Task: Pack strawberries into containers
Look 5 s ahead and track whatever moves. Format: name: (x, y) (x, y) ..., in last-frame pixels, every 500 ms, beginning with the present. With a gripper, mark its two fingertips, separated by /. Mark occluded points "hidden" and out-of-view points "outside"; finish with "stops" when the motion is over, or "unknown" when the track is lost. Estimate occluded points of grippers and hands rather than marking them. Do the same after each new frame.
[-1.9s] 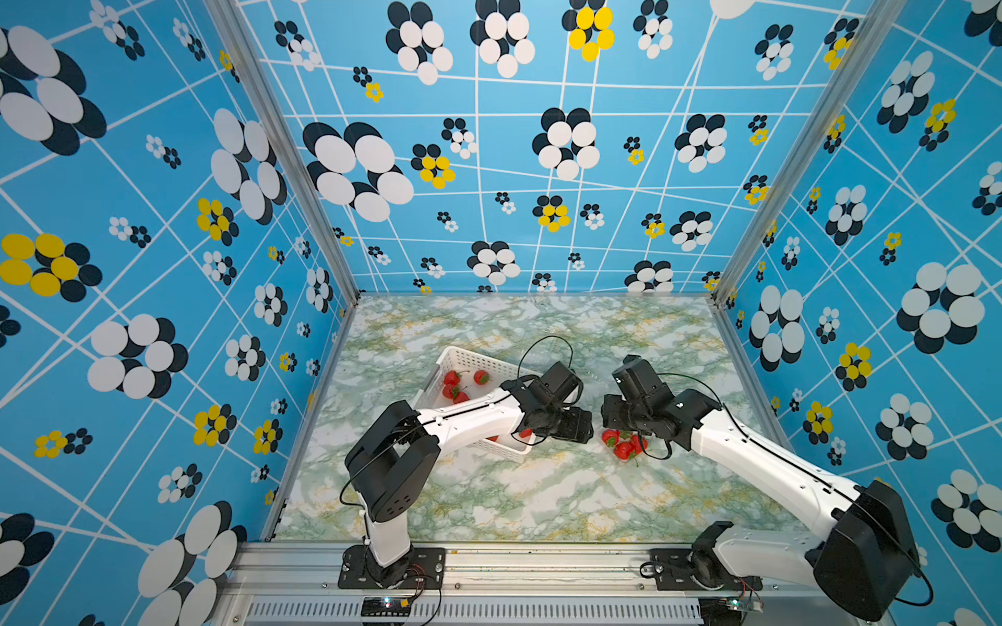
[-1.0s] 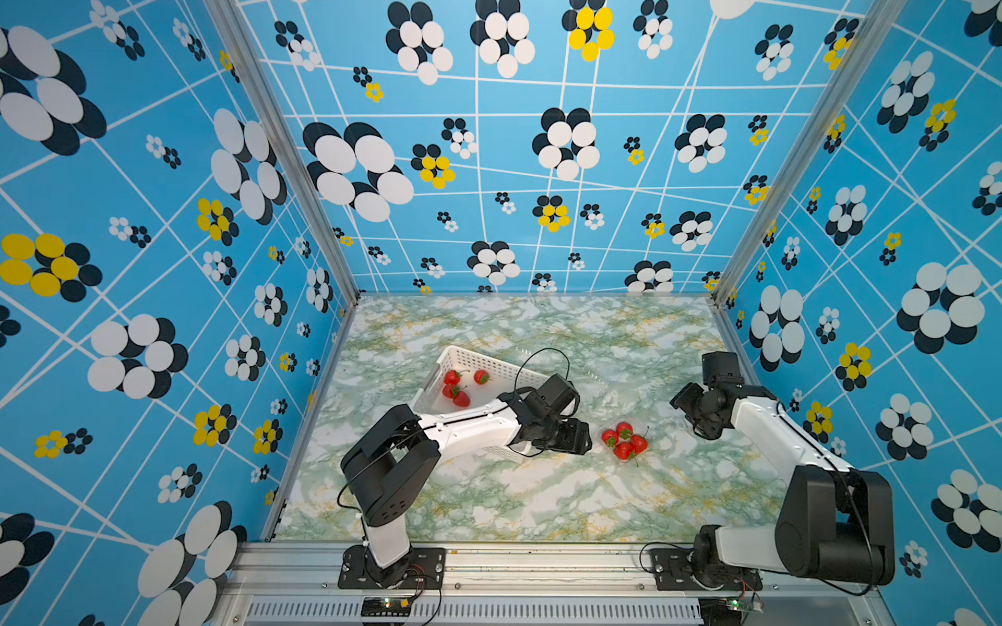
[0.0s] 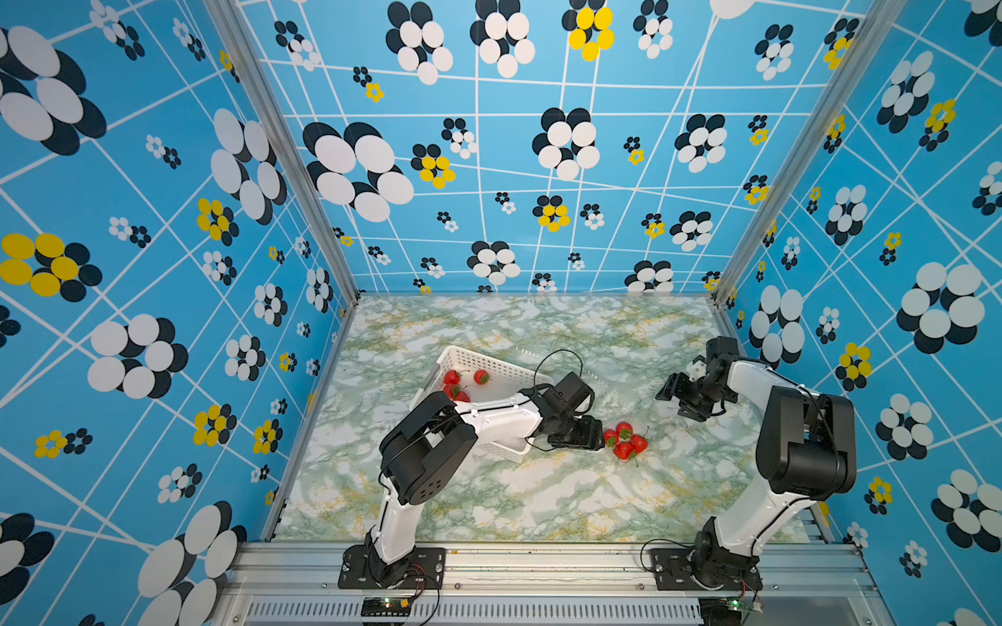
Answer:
clear clamshell container of strawberries: (632, 435) (630, 437) (628, 439) (625, 440) (623, 441) (618, 445) (611, 449) stops
robot's right gripper: (657, 398)/(678, 412) (653, 399)/(672, 413) (653, 412)/(672, 426) (655, 420)/(676, 435) (653, 418)/(671, 433) (652, 412)/(668, 427) (656, 421)/(675, 436) (652, 424)/(670, 438) (646, 432)/(662, 445) (644, 426)/(658, 440) (638, 415)/(650, 429)

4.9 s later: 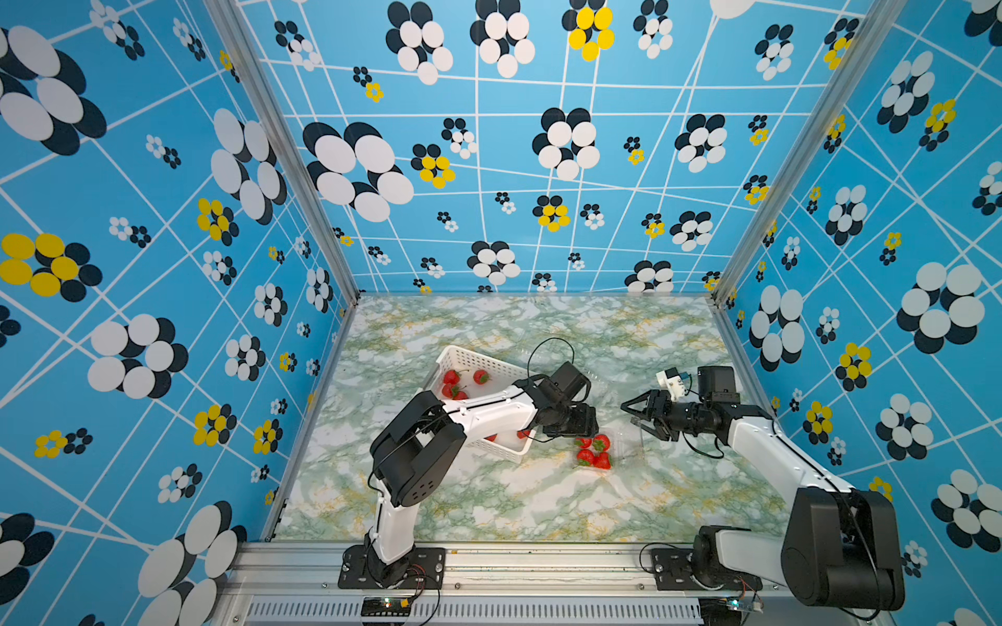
white plastic basket: (482, 401) (482, 401) (479, 401) (476, 399) (469, 392) (467, 390) (465, 390) (460, 389) (448, 385) stops
clear clamshell container of strawberries: (607, 448) (604, 448) (601, 448) (596, 449) (594, 453) (589, 455) (585, 455) (583, 453) (576, 448) stops
red strawberry: (453, 377) (453, 377) (449, 376) (446, 374) (448, 367) (449, 365) (447, 365) (441, 364) (429, 362) stops
red strawberry: (449, 390) (449, 390) (446, 388) (443, 387) (443, 380) (443, 377) (442, 377) (436, 376) (424, 374) stops
robot's left gripper: (574, 435)/(597, 436) (576, 433)/(599, 434) (570, 431)/(595, 430) (556, 431)/(579, 428) (543, 448)/(567, 444) (544, 456)/(567, 453) (549, 461)/(566, 458) (545, 459)/(558, 456) (539, 451)/(549, 447) stops
robot's right gripper: (640, 418)/(652, 432) (631, 411)/(640, 424) (614, 408)/(623, 421) (608, 408)/(617, 421) (607, 408)/(617, 420) (608, 425)/(621, 438) (610, 431)/(627, 445) (605, 418)/(623, 432) (621, 422)/(641, 437) (620, 454)/(638, 470) (608, 453)/(624, 469)

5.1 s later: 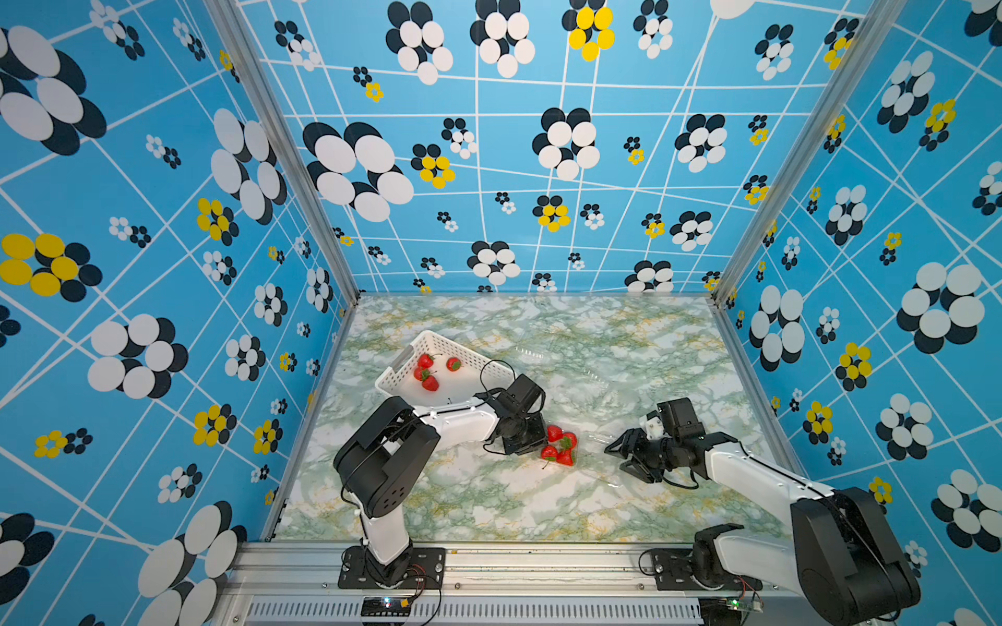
clear clamshell container of strawberries: (575, 446) (575, 446) (573, 443) (570, 440) (564, 437) (562, 434) stops
robot's right gripper: (606, 452)/(621, 467) (605, 450)/(620, 466) (597, 430)/(610, 445) (582, 422)/(593, 436) (569, 414)/(580, 427) (567, 409)/(579, 422) (571, 416)/(585, 429) (577, 421)/(591, 434) (578, 419)/(591, 431) (561, 416)/(572, 428) (553, 412)/(565, 424)

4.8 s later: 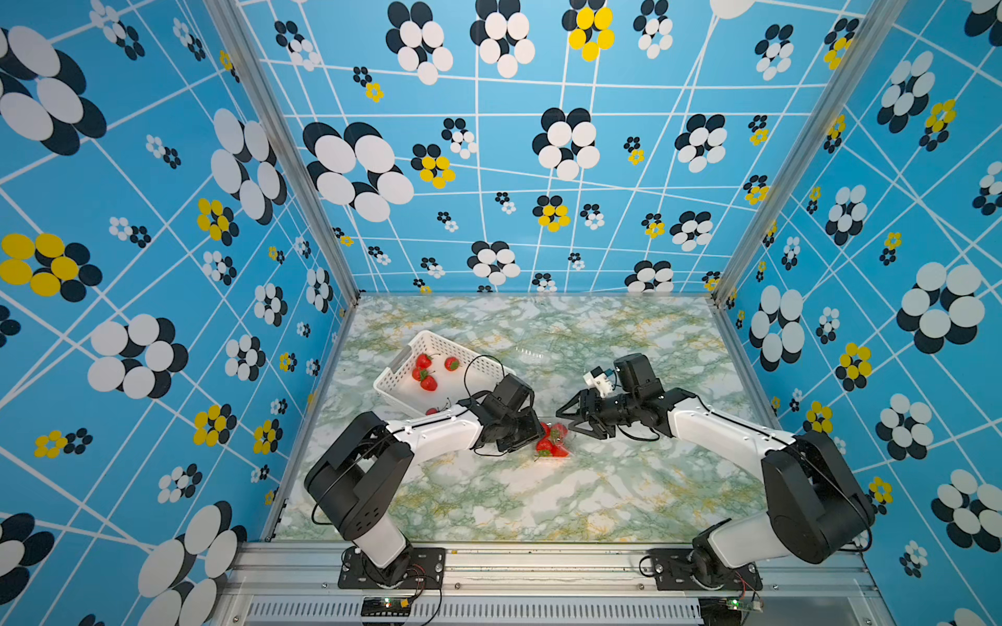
white plastic basket: (443, 383) (442, 383) (441, 382) (440, 382) (445, 380) (452, 377) (459, 373) (462, 372) (462, 372) (468, 365) (476, 363)
red strawberry: (424, 362) (422, 361) (420, 360) (418, 360) (424, 358) (433, 355) (442, 350) (443, 349) (443, 349) (451, 343) (474, 357)
red strawberry: (418, 374) (416, 373) (415, 373) (413, 372) (419, 371) (427, 368) (436, 362) (437, 362) (437, 362) (441, 354) (459, 358)
robot's right gripper: (557, 415)/(568, 427) (548, 413)/(560, 425) (540, 414)/(552, 426) (534, 419)/(546, 429) (530, 417)/(541, 428) (528, 416)/(539, 425) (528, 416)/(539, 426) (528, 417)/(539, 426) (529, 419)/(540, 428) (533, 423)/(544, 432) (542, 410)/(553, 418)

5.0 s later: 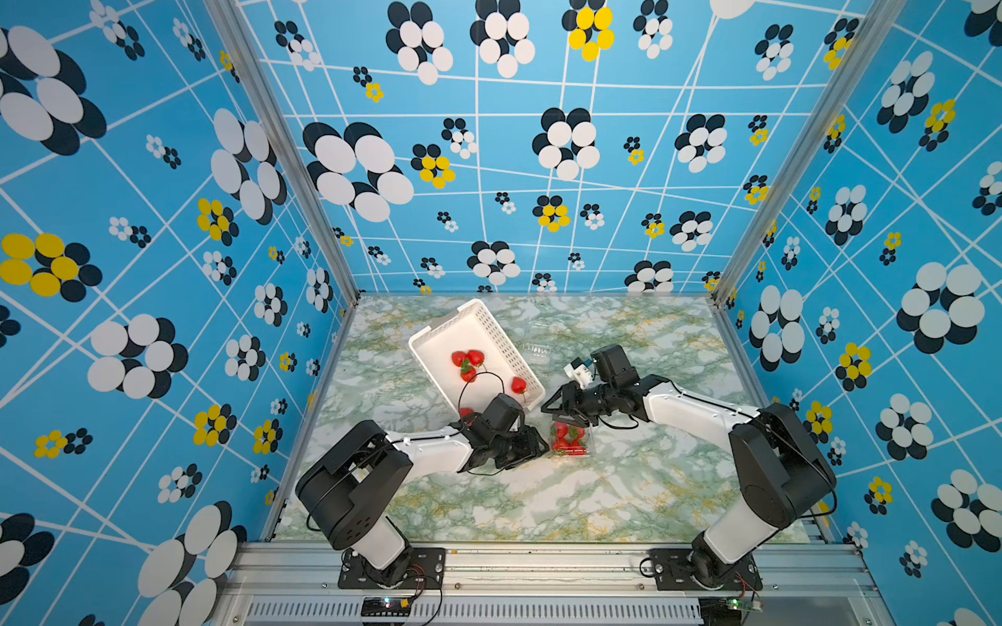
white plastic basket: (476, 363) (481, 369) (486, 374) (490, 379) (490, 379) (493, 379) (497, 378) stops
red strawberry: (474, 357) (489, 367) (503, 378) (515, 387) (515, 387) (517, 386) (519, 384) (519, 383) (518, 383) (523, 366) (576, 372)
red strawberry: (459, 358) hidden hidden hidden (499, 412) (502, 411) (507, 409) stops
robot's left gripper: (531, 457)/(548, 449) (524, 459)/(543, 452) (518, 441)/(539, 434) (490, 421)/(511, 410) (477, 411)/(497, 399) (484, 410)/(503, 398) (496, 420)/(516, 411) (496, 420)/(516, 411) (496, 419)/(516, 410) (497, 419)/(516, 411) (513, 391)/(533, 384)
robot's right gripper: (542, 410)/(553, 418) (549, 411)/(560, 420) (547, 381)/(559, 386) (519, 375)/(533, 375) (508, 379)/(523, 377) (513, 382)/(527, 379) (516, 390)/(530, 385) (512, 384)/(529, 379) (514, 386)/(526, 382) (514, 370)/(528, 366) (572, 359)/(587, 358)

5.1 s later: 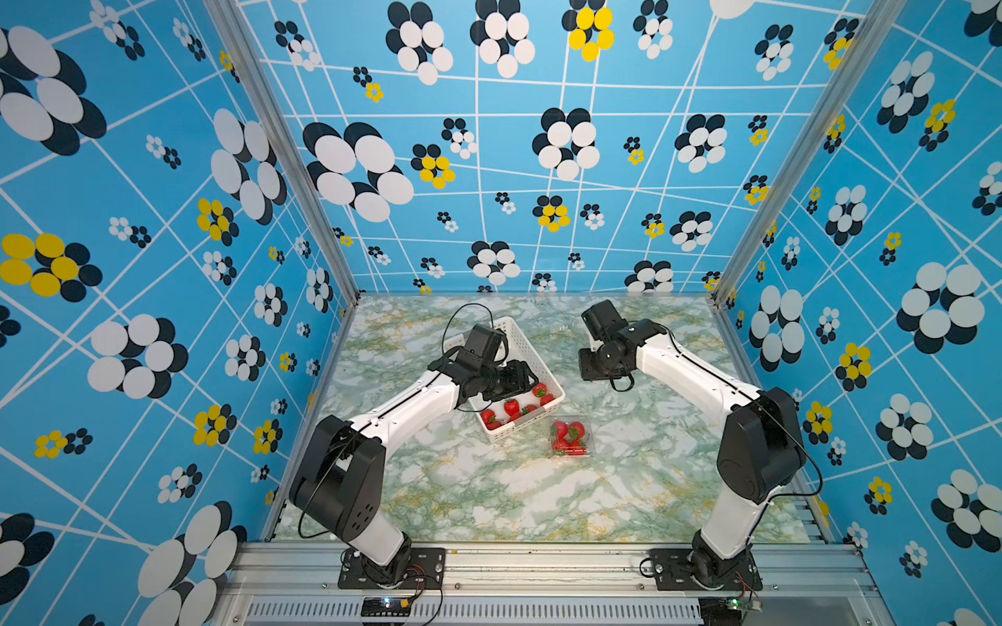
red strawberry: (512, 407) (512, 407) (512, 407) (512, 407) (512, 407) (512, 407) (512, 407) (512, 409) (529, 403) (573, 387) (592, 387)
robot's left gripper: (519, 388)/(538, 382) (535, 390)/(555, 385) (533, 391)/(554, 386) (520, 390)/(540, 385) (501, 395)/(521, 388) (485, 398)/(505, 389) (477, 398)/(497, 389) (475, 402)/(494, 393) (475, 402)/(494, 392) (496, 389)/(515, 381) (522, 378)/(542, 372)
robot's right gripper: (583, 372)/(598, 371) (578, 389)/(593, 389) (572, 387)/(593, 387) (563, 357)/(582, 354) (520, 376)/(536, 371) (503, 394)/(519, 389) (501, 403)/(518, 398) (503, 410)/(518, 405) (504, 407)/(517, 403) (553, 359)/(567, 356) (590, 385)/(605, 386)

